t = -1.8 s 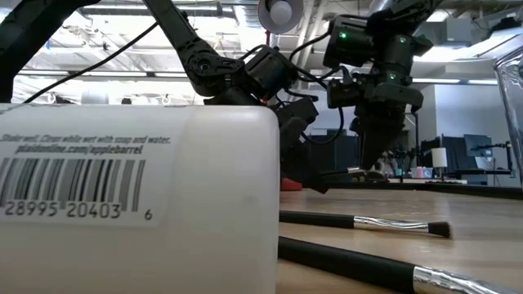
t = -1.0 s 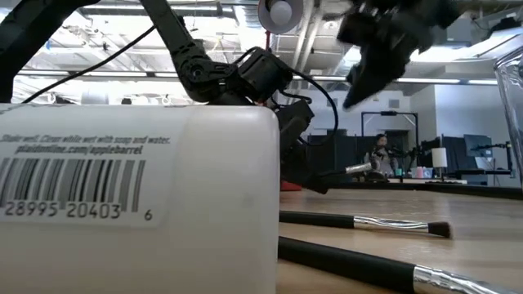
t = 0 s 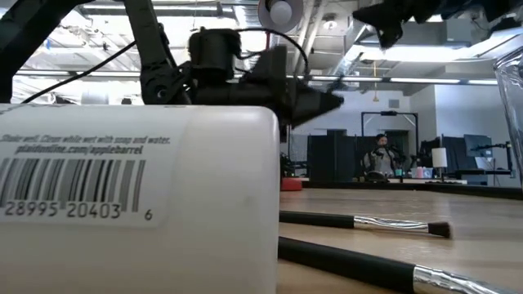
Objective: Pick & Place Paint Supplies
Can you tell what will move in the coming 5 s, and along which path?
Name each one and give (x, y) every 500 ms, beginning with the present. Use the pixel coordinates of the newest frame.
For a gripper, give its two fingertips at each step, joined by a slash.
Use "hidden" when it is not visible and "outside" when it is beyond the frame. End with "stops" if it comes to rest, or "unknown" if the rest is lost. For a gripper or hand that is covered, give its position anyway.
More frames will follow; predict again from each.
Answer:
black paintbrush with silver ferrule: (337, 82) hidden hidden hidden hidden hidden hidden hidden hidden (405, 16) hidden
robot's left gripper: (340, 105)/(340, 105) (327, 49)/(327, 49) outside outside outside outside outside (323, 29)/(326, 19) (299, 20)/(306, 2) (299, 24)/(306, 7) (299, 24)/(306, 7)
robot's right gripper: outside/(353, 15) outside outside outside outside outside outside outside outside outside outside

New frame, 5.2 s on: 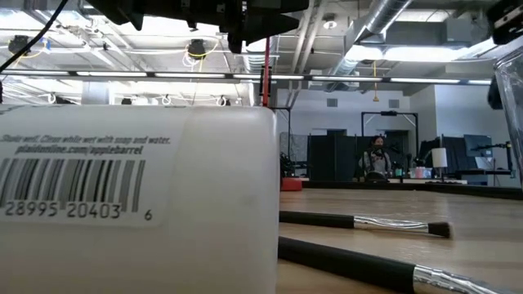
robot's left gripper: (299, 24)/(306, 7) (299, 25)/(306, 8) (299, 26)/(306, 9) (299, 26)/(306, 10) (299, 27)/(306, 11) (299, 27)/(306, 11) (299, 27)/(306, 11) (299, 27)/(306, 11) (299, 27)/(306, 11) (299, 30)/(305, 14) (297, 41)/(303, 24)

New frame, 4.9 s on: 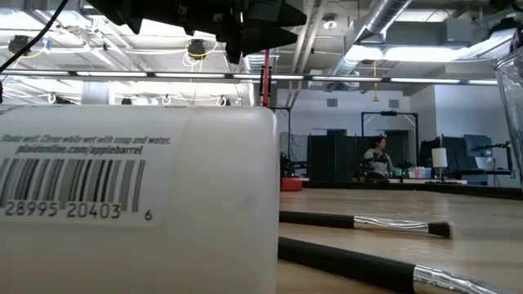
green paint bottle: hidden hidden hidden hidden hidden hidden hidden hidden hidden (157, 97) (208, 31)
robot's left gripper: (298, 38)/(304, 22) (300, 28)/(301, 4) (280, 32)/(277, 2) (142, 66)/(140, 36) outside outside outside outside (16, 208)/(23, 207) (139, 132)/(143, 128) (225, 31)/(228, 21)

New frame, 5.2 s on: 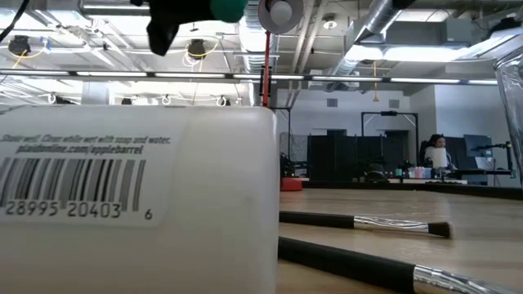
green paint bottle: (228, 5) (270, 1) hidden (290, 1) (290, 1) (288, 8) (285, 11) (284, 14) (283, 17) (282, 20) hidden
robot's left gripper: (242, 13)/(245, 1) outside outside outside outside (303, 15)/(307, 2) (301, 21)/(305, 8) (299, 27)/(304, 14) (299, 29)/(303, 16) (296, 34)/(304, 8) (251, 18)/outside

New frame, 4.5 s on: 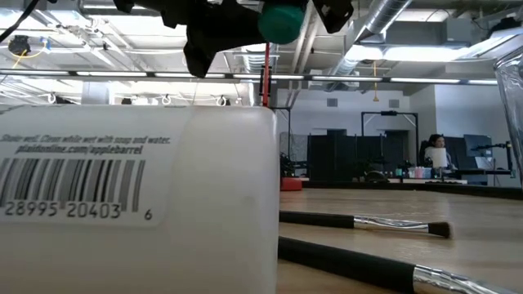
robot's left gripper: (296, 34)/(304, 8) (251, 18)/outside (233, 42)/(244, 8) (235, 60)/(249, 27) (250, 60)/(265, 12) (250, 52)/(264, 3) stops

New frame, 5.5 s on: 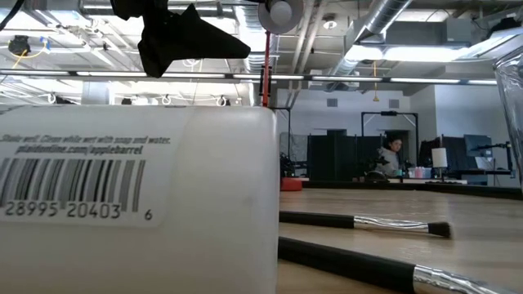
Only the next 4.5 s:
robot's left gripper: (250, 53)/(264, 4) (250, 53)/(263, 5) (250, 53)/(264, 5) (250, 53)/(263, 5) (250, 56)/(264, 10) (253, 73)/(269, 34) (252, 59)/(265, 20) (233, 72)/(241, 31) (177, 132)/(181, 112) (139, 172)/(137, 167)

